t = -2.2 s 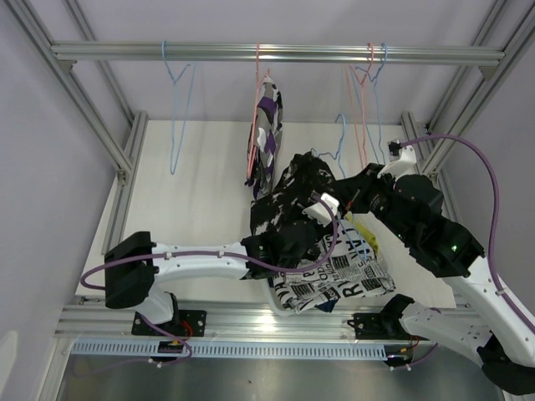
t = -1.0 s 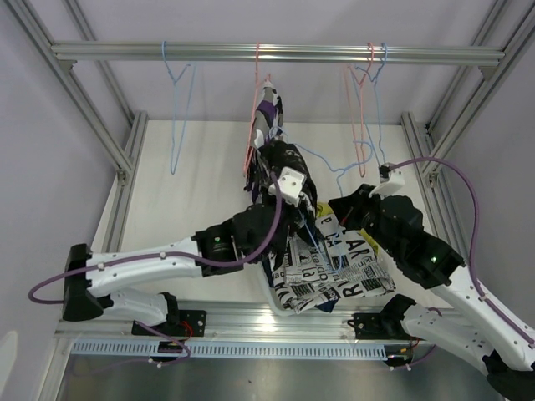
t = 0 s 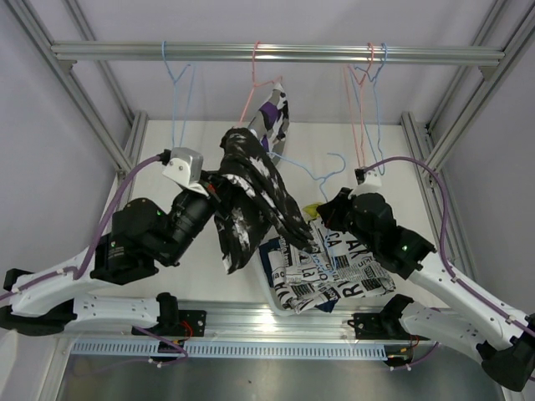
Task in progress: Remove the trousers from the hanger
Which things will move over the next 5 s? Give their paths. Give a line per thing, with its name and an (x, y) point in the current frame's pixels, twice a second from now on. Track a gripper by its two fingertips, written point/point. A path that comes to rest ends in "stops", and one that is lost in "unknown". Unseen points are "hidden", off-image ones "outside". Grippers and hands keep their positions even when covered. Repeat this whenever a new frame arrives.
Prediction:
black and white mottled trousers: (255, 199) (250, 199) (213, 203) (233, 212) (276, 227) (304, 242) (311, 251) (310, 251) (314, 251) stops
blue wire hanger: (303, 192) (308, 192) (315, 194) (338, 190) (369, 178) (382, 177) (385, 178) (388, 182) (396, 188) (416, 188) (405, 213)
purple camouflage trousers: (264, 138) (265, 138) (264, 141) (269, 130) (264, 141) (261, 141) (273, 134) (262, 151) (266, 139) (263, 146) (265, 143)
pink wire hanger: (252, 109) (255, 110) (254, 110) (260, 104) (265, 110) (263, 113) (264, 111) (257, 113) stops
pink wire hanger: (359, 106) (359, 106) (359, 106) (349, 106) (357, 103) (367, 102) (371, 102) (372, 102) (376, 104) (384, 99) (381, 104)
blue wire hanger: (372, 105) (372, 105) (372, 105) (372, 105) (377, 106) (378, 107) (381, 107) (383, 107) (390, 106) (385, 107) (390, 101)
robot's left gripper: (244, 169)/(245, 169) (237, 172)/(238, 173) (198, 175)/(199, 176) (228, 189)/(229, 189) (299, 232)/(300, 233) (343, 248)/(361, 267) (333, 261)/(357, 290) (300, 238)/(328, 261) (310, 239)/(337, 255) (298, 247)/(326, 269) (267, 236)/(296, 257)
robot's right gripper: (320, 207)/(320, 207) (325, 207)/(325, 207) (335, 205)/(335, 205) (341, 198)/(341, 198) (380, 164)/(380, 164) (386, 172)/(386, 172) (387, 172)/(387, 172) (390, 176)/(390, 176) (394, 183)/(394, 183) (426, 178)/(426, 178) (403, 214)/(403, 214)

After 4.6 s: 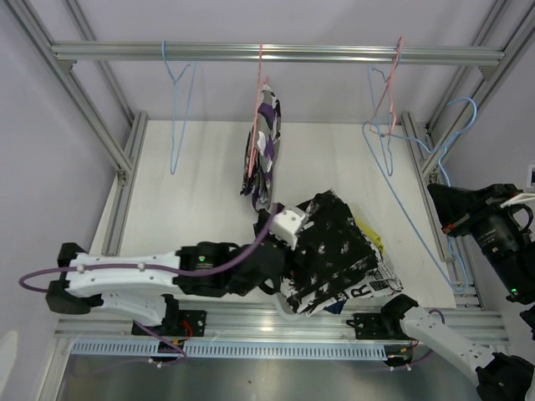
blue wire hanger: (422, 188) (399, 223) (373, 231) (342, 166) (351, 123) (372, 104) (374, 97) (374, 104) (374, 111) stops
purple camouflage trousers: (262, 148) (266, 141) (270, 145) (260, 145) (273, 145) (261, 144) (270, 144) (267, 144) stops
pink wire hanger: (386, 97) (380, 107) stops
blue wire hanger: (384, 107) (392, 99) (394, 107) stops
robot's left gripper: (288, 236)/(318, 257) (263, 238)/(293, 259) (227, 215)/(257, 236) (204, 194)/(237, 211) (194, 196)/(227, 210) (194, 195)/(228, 209) stops
robot's right gripper: (431, 182)/(431, 182) (400, 221)/(400, 221) (375, 225)/(375, 225) (341, 163)/(341, 163) (351, 118)/(351, 118) (373, 98)/(373, 98) (368, 98)/(368, 98) (363, 110)/(363, 110) (368, 110)/(374, 112) (360, 121)/(380, 125) (361, 121)/(377, 124)

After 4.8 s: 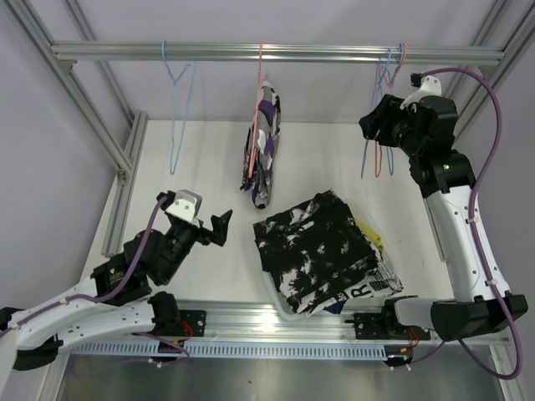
blue wire hanger: (374, 112) (370, 111) (369, 110) (369, 110) (369, 110) (368, 107) (366, 102) (367, 99) (373, 99) (374, 102) (370, 107)
robot's right gripper: (362, 120)/(379, 124) (363, 124)/(367, 124) (363, 124)/(366, 124) (362, 125)/(364, 125) (363, 125)/(363, 125) (365, 112)/(365, 112) (357, 113)/(357, 113) (361, 113)/(361, 113) (368, 113)/(368, 113) (368, 117)/(368, 117) (371, 116)/(373, 117)

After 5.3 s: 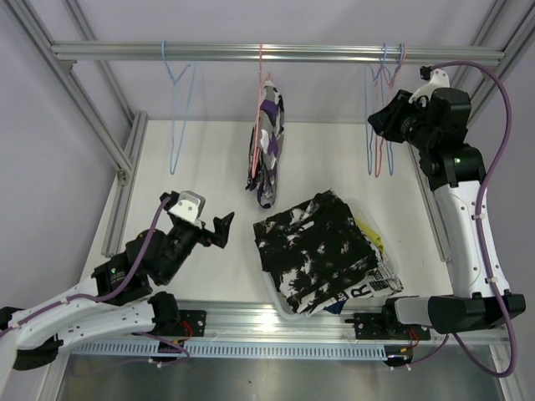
purple camouflage trousers: (266, 144) (263, 144) (263, 144) (264, 144) (267, 144) (269, 144) (267, 143) (260, 141) (259, 150) (248, 144) (249, 119)
pink wire hanger: (260, 112) (259, 112) (259, 112) (259, 112) (260, 112) (261, 112) (259, 112) (256, 112) (255, 110) (241, 104) (230, 100)
robot's left gripper: (200, 196)/(233, 212) (200, 196)/(233, 212) (200, 195)/(233, 210) (203, 187)/(236, 201) (198, 194)/(232, 208) (196, 194)/(229, 207) (197, 194)/(230, 207) (195, 194)/(228, 207) stops
robot's right gripper: (371, 118)/(376, 119) (388, 125)/(405, 128) (360, 169)/(375, 168) (299, 153)/(317, 150) (265, 108)/(279, 109) (244, 114)/(258, 116) (244, 117)/(251, 118) (248, 118)/(249, 118) (250, 117)/(251, 117) (257, 85)/(257, 85) (258, 87)/(263, 88)

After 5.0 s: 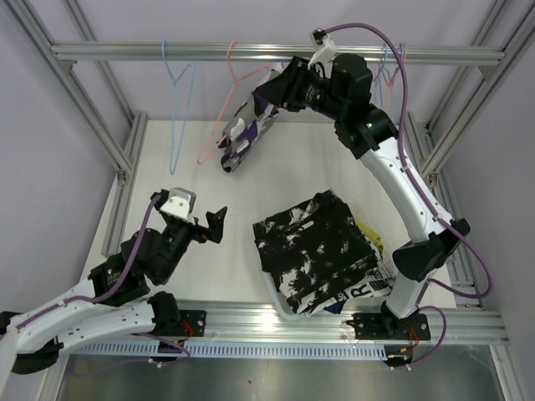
purple camouflage trousers: (251, 119) (252, 128) (253, 137) (251, 145) (242, 147) (242, 144) (250, 133) (246, 139) (239, 148) (234, 155) (238, 155)
pink wire hanger: (232, 100) (233, 103) (233, 106) (233, 109) (233, 111) (235, 111) (239, 109) (238, 110) (234, 111) (231, 111) (237, 108)
robot's right gripper: (257, 89)/(263, 90) (239, 107)/(249, 108) (208, 109)/(218, 109) (206, 107)/(216, 108) (222, 112)/(234, 112) (226, 111)/(238, 112) (222, 117)/(222, 117) (223, 117)/(223, 117) (219, 116)/(219, 116) (220, 116)/(220, 116) (225, 115)/(225, 115)

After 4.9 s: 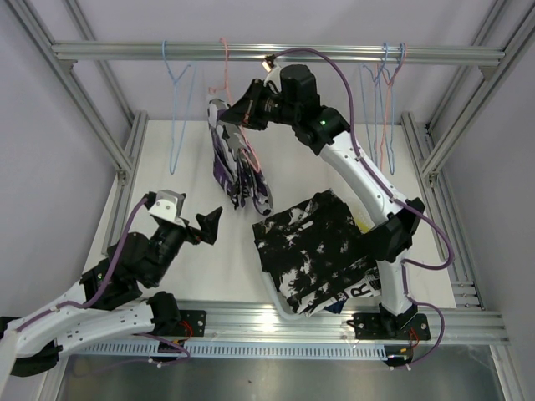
purple camouflage trousers: (237, 157) (245, 146) (253, 143) (254, 153) (277, 167) (299, 180) (308, 187) stops
pink wire hanger: (232, 111) (257, 92) (271, 97) (284, 114) (307, 133) (330, 153) (340, 163) (343, 166) (345, 169) (347, 172) (348, 173)
robot's left gripper: (187, 194)/(221, 207) (188, 194)/(222, 206) (188, 194)/(222, 206) (191, 194)/(225, 206) (204, 196)/(239, 210) (242, 208)/(276, 224) (282, 209)/(313, 232) (301, 206)/(329, 231) (310, 195)/(337, 219) (307, 184)/(333, 204) (323, 183)/(342, 197)
robot's right gripper: (224, 115)/(224, 115) (252, 90)/(252, 90) (258, 90)/(258, 90) (282, 109)/(282, 109) (319, 148)/(319, 148) (333, 158)/(333, 158) (333, 163)/(333, 163) (334, 165)/(334, 165) (337, 169)/(337, 169) stops

